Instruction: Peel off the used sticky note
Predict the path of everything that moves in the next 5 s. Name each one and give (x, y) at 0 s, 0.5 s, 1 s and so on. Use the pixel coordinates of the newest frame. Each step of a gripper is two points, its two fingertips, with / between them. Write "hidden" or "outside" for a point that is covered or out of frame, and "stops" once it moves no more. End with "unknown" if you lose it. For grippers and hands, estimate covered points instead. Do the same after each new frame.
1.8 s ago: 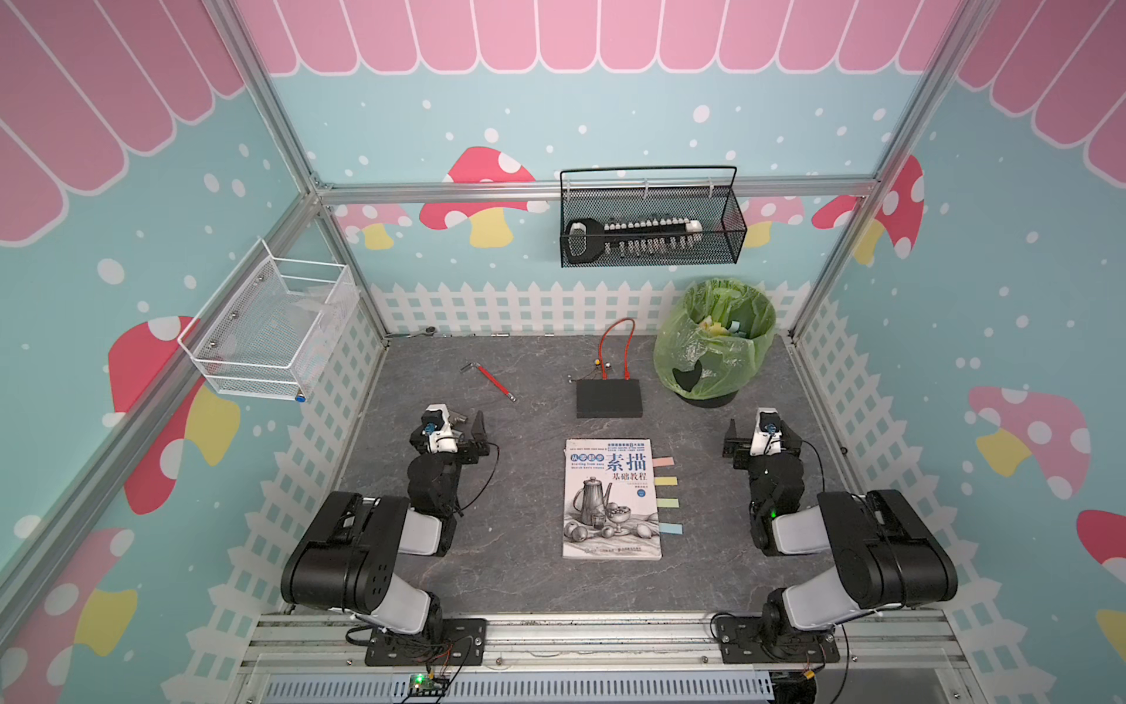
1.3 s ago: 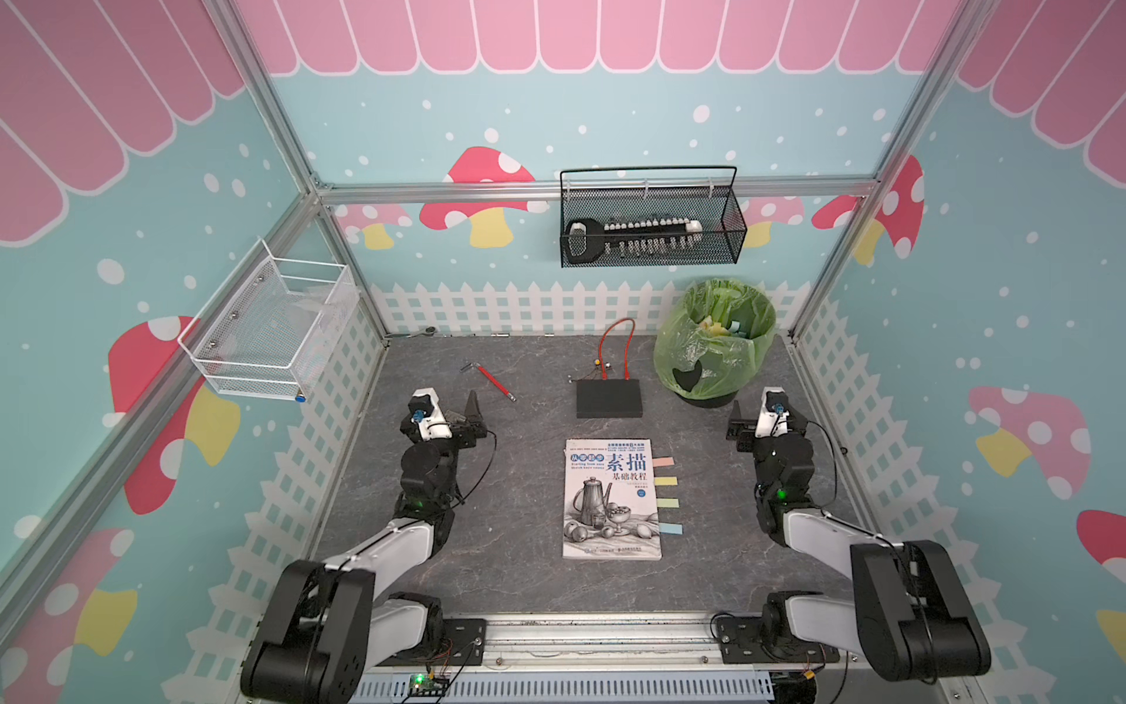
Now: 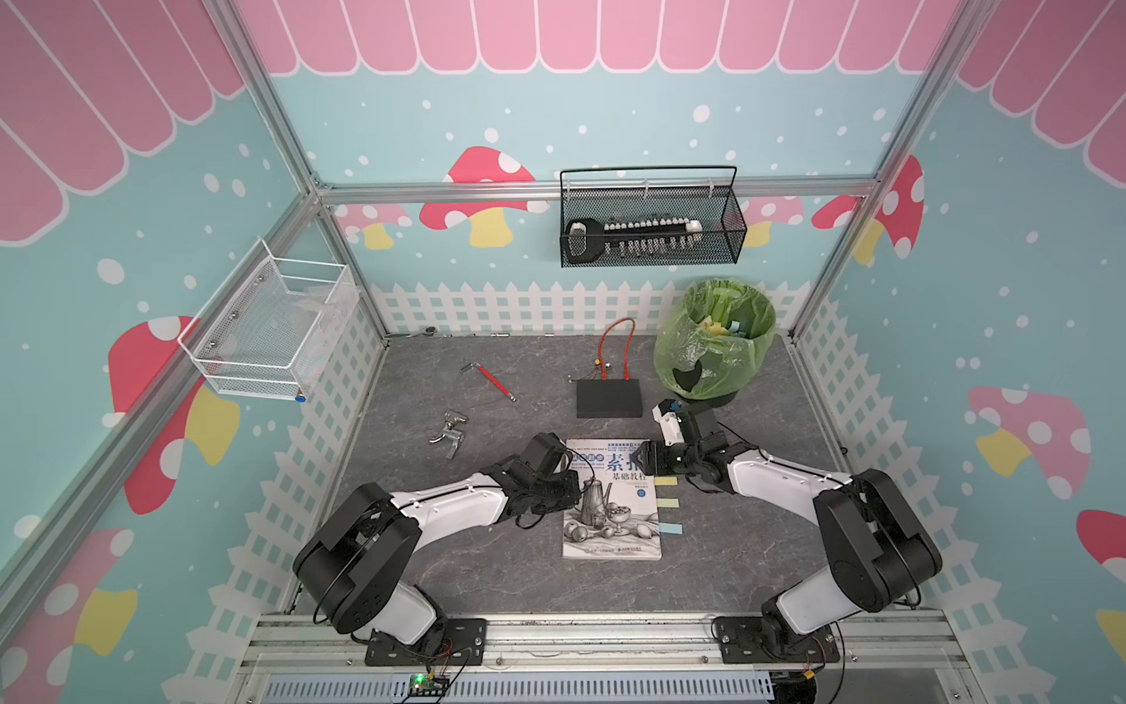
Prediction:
sketch tutorial book: (611, 498) (611, 498) (611, 498) (611, 498) (611, 497) (609, 495) (607, 492) (602, 492) (596, 493) (588, 495) (568, 500)
robot's left gripper: (580, 496)/(580, 495) (576, 498)/(577, 498) (579, 496)/(579, 496) (581, 494)/(581, 494) (589, 487)/(589, 487) (582, 482)/(583, 482) (560, 416)/(561, 415) (536, 419)/(537, 419) (517, 419)/(518, 419) (500, 417)/(501, 417) (509, 421)/(510, 421)
robot's right gripper: (632, 457)/(655, 456) (634, 458)/(657, 457) (629, 463)/(652, 462) (628, 464)/(651, 463) (619, 463)/(642, 462) (608, 464)/(629, 462) (587, 457)/(607, 454) (562, 454)/(581, 449) (518, 463)/(535, 455) (499, 473)/(516, 467) (496, 479)/(510, 474)

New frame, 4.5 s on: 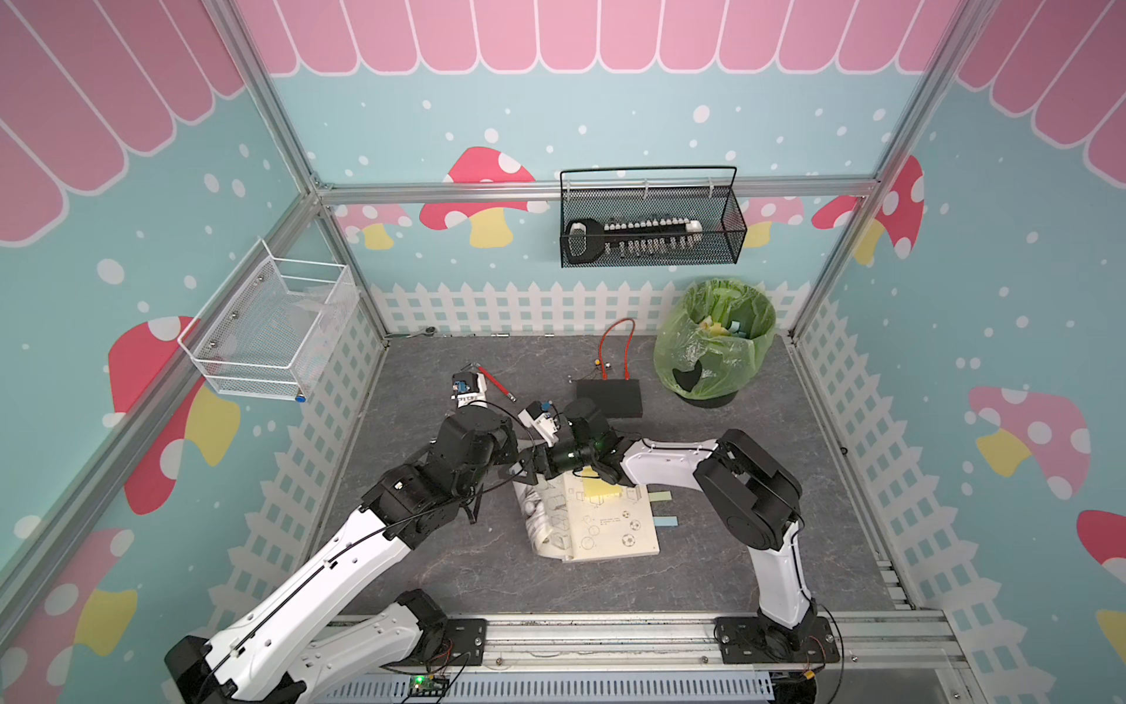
yellow square sticky note: (602, 480) (602, 480) (602, 480) (601, 481) (600, 482) (600, 477) (601, 477) (602, 474) (603, 472) (629, 427) (729, 324)
robot's left gripper: (500, 417)/(501, 417) (509, 421)/(510, 421) (539, 468)/(540, 468) (549, 492)/(549, 492) (540, 498)/(540, 498) (543, 494)/(543, 494) (543, 494)/(544, 494) (543, 494)/(544, 494) (544, 493)/(544, 493) (544, 493)/(544, 493) (543, 484)/(544, 484)
robot's right gripper: (499, 473)/(516, 467) (496, 479)/(510, 474) (501, 464)/(513, 461) (571, 428)/(590, 426) (604, 483)/(624, 483) (600, 482)/(618, 483) (602, 474)/(624, 482) (604, 471)/(616, 478) (611, 477)/(611, 477) (628, 436)/(629, 436) (752, 307)/(754, 307)

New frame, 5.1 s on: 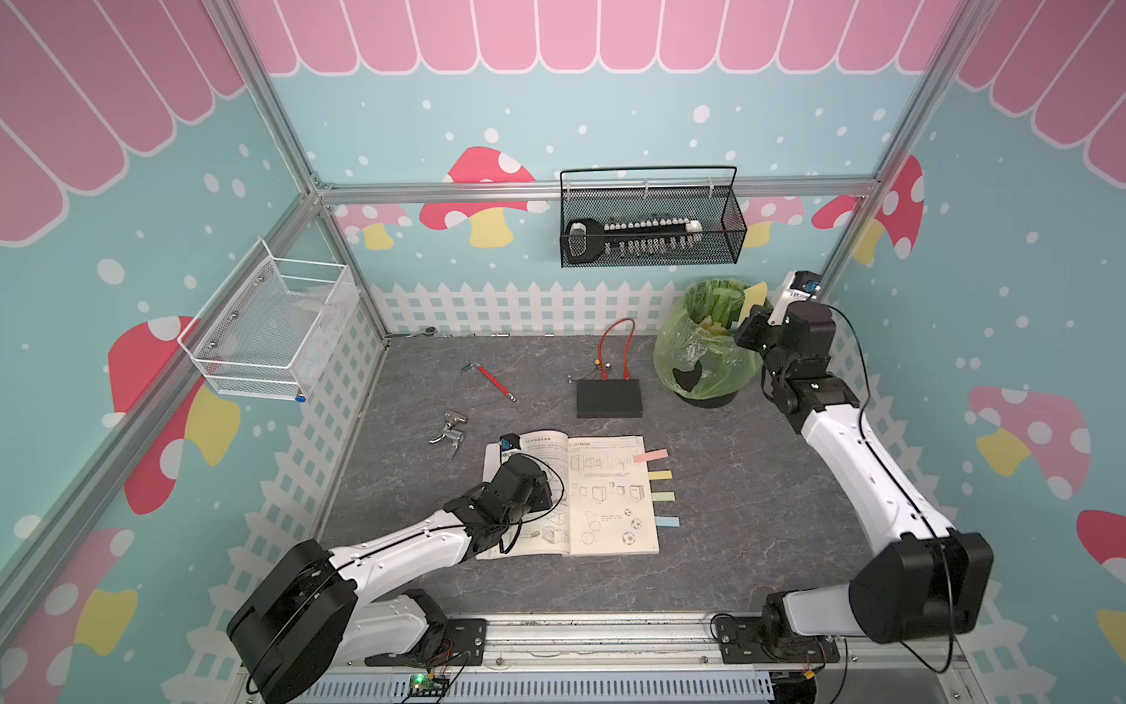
yellow square sticky note: (753, 301) (713, 327) stops
pink sticky tab: (651, 456) (651, 456) (651, 456) (651, 456) (651, 456) (651, 456) (651, 456) (654, 456) (723, 345) hidden (728, 303)
robot's left gripper: (543, 481)/(544, 480) (539, 475)/(539, 475) (564, 452)/(564, 452) (614, 448)/(614, 448) (629, 444)/(629, 444) (629, 448)/(629, 448) (630, 447)/(630, 447) (632, 445)/(633, 445) (627, 430)/(627, 430) (615, 423)/(615, 423) (607, 417)/(607, 417)
robot's right gripper: (754, 308)/(755, 309) (729, 286)/(758, 293) (706, 327)/(733, 331) (658, 444)/(678, 447) (652, 449)/(671, 452) (651, 452)/(667, 455) (653, 450)/(654, 450) (659, 445)/(660, 445) (729, 340)/(731, 340) (730, 303)/(750, 307) (738, 290)/(740, 291)

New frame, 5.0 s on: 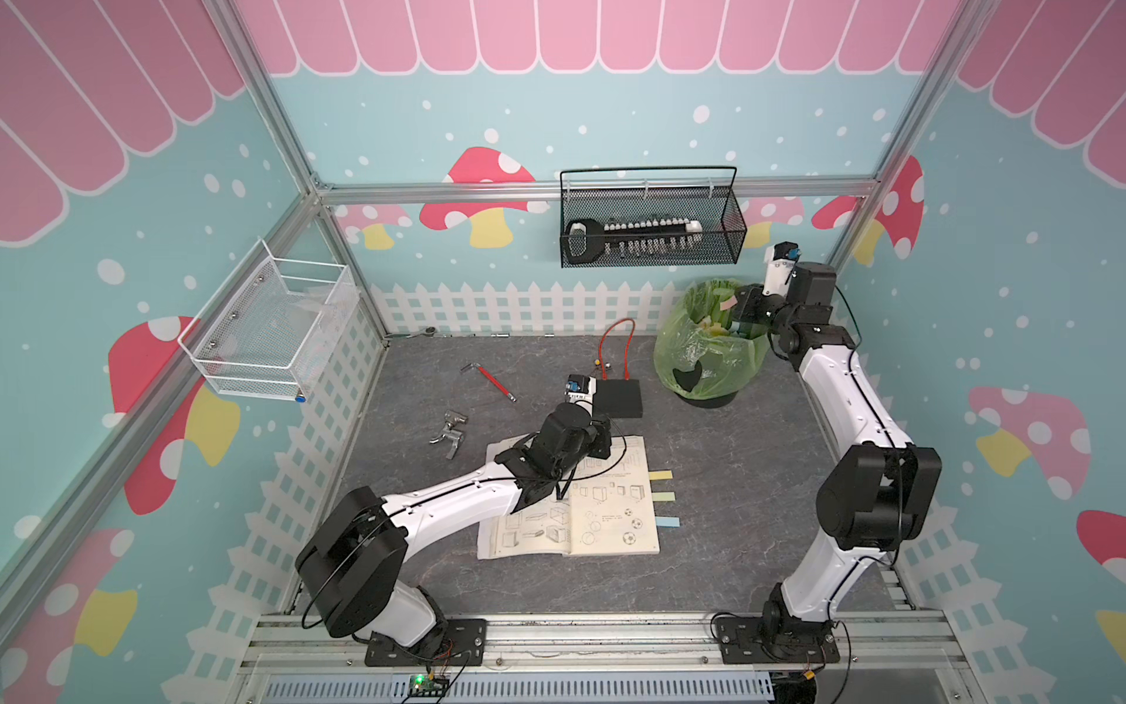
pink sticky tab: (728, 303) (727, 310) (711, 319) hidden hidden hidden hidden hidden hidden hidden hidden
robot's left gripper: (607, 417)/(608, 417) (606, 419)/(606, 420) (606, 418)/(607, 418) (607, 418)/(607, 418) (607, 418)/(607, 419) (593, 426)/(593, 426) (546, 467)/(546, 467) (537, 471)/(537, 471) stops
robot's right gripper: (738, 290)/(740, 291) (733, 296)/(746, 297) (712, 303)/(745, 304) (684, 313)/(714, 312) (680, 308)/(711, 306) (671, 348)/(706, 339) (626, 463)/(651, 459) (629, 475)/(654, 472) stops

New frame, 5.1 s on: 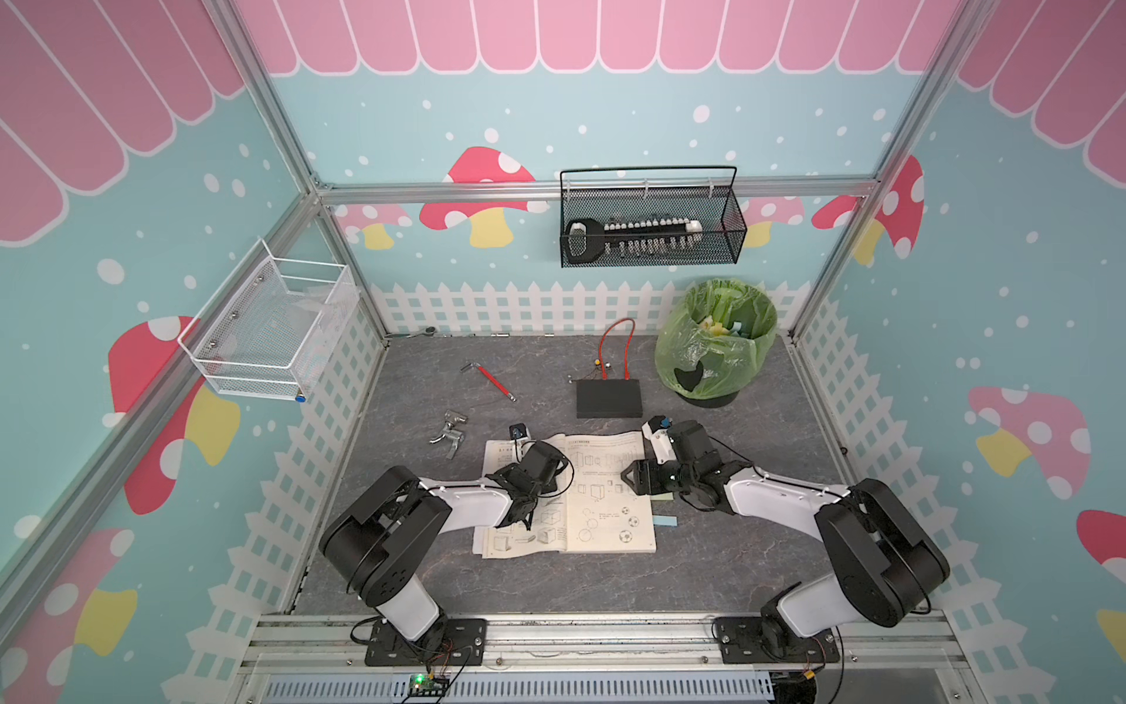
sketch tutorial book: (565, 495) (563, 491) (560, 489) (558, 488) (558, 488) (558, 488) (542, 492) (514, 497) stops
robot's left gripper: (536, 468)/(537, 468) (536, 466)/(537, 466) (536, 464)/(537, 464) (537, 463)/(537, 463) (538, 462)/(538, 462) (539, 463)/(539, 463) (549, 447)/(549, 447) (548, 431)/(548, 431) (527, 455)/(527, 455) (508, 471)/(508, 471) (507, 464)/(508, 464)
robot's right gripper: (621, 475)/(646, 472) (618, 474)/(642, 471) (615, 472)/(638, 470) (606, 475)/(628, 473) (596, 474)/(617, 471) (578, 473)/(597, 468) (573, 473)/(592, 468) (561, 470)/(579, 463) (555, 476)/(568, 471) (555, 474)/(568, 469) (559, 480)/(575, 476)

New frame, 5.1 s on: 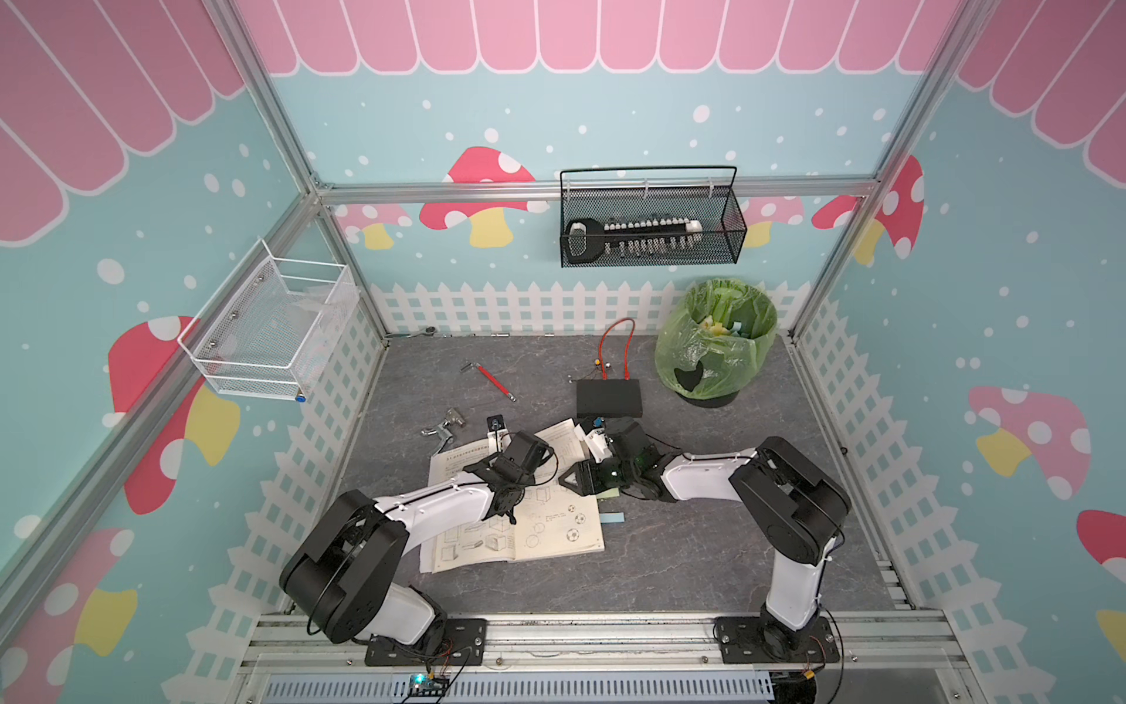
sketch tutorial book: (510, 498) (510, 499) (509, 501) (534, 493) (555, 482) stops
robot's left gripper: (506, 463)/(507, 463) (496, 464)/(497, 464) (497, 469)/(497, 469) (521, 463)/(522, 463) (549, 455)/(549, 455) (550, 427)/(562, 426) (525, 424)/(554, 421) (510, 419)/(545, 413) (509, 418)/(544, 413) (536, 437)/(544, 436) (527, 471)/(527, 471)
robot's right gripper: (560, 481)/(575, 476) (563, 483)/(578, 479) (571, 482)/(572, 482) (588, 477)/(590, 477) (605, 472)/(606, 471) (578, 451)/(583, 450) (555, 449)/(562, 447) (519, 447)/(530, 444) (494, 448)/(507, 446) (490, 446)/(501, 445) (503, 428)/(518, 427)

